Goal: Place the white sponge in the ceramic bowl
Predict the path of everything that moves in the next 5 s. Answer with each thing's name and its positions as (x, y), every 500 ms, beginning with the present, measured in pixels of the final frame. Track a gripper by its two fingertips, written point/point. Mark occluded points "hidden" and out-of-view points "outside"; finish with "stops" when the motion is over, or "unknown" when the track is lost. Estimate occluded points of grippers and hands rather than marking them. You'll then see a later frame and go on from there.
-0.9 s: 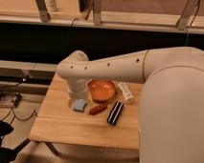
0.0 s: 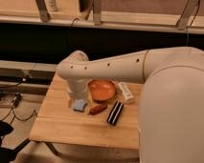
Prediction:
robot's right gripper: (72, 107)/(92, 105) (72, 107)/(92, 105) (72, 107)/(92, 105) (70, 102)/(90, 102) (64, 104)/(83, 101) (64, 98)/(81, 96) (65, 97)/(82, 97) (73, 102)/(89, 102) (72, 107)/(88, 107) (69, 108)/(85, 108) (71, 103)/(86, 104)

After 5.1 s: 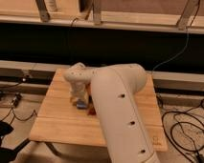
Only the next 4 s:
pale blue-white sponge: (82, 102) (82, 102) (78, 101) hidden hidden hidden hidden hidden hidden
robot's right gripper: (73, 103)/(88, 104) (78, 105)/(86, 104) (79, 105)/(80, 105) (78, 89)/(79, 89) (87, 79)/(88, 79) (98, 78)/(99, 78) (105, 81)/(107, 81) (99, 80)/(112, 82) (96, 80)/(114, 82)

